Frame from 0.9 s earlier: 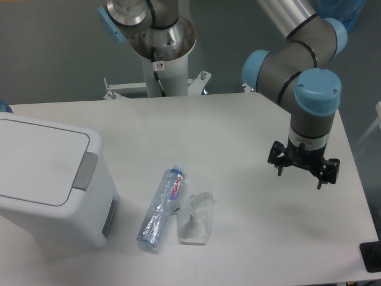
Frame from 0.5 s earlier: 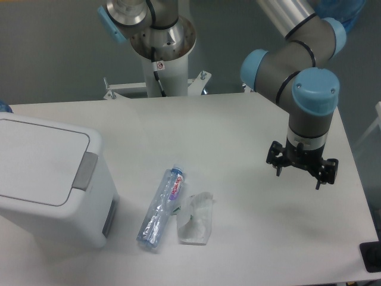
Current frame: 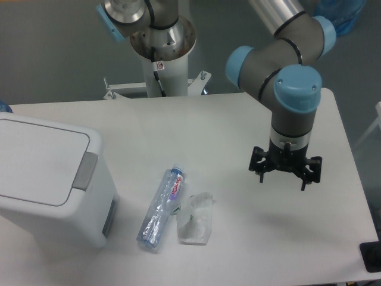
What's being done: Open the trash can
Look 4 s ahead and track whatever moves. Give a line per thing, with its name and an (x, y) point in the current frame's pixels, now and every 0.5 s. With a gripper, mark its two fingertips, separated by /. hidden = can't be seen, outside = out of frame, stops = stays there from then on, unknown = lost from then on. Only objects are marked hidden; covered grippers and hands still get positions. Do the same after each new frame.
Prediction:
white trash can lid: (39, 162) (39, 162) (39, 162) (39, 162) (39, 162) (39, 162) (7, 137) (2, 133) (2, 133)
gripper: (304, 188)/(266, 181) (256, 195)/(215, 194) (200, 197)/(154, 188) (147, 201)/(101, 186) (142, 195)/(95, 182) (139, 187)/(94, 175) (134, 188)/(90, 176) (133, 187)/(88, 175) (203, 189)/(157, 181)

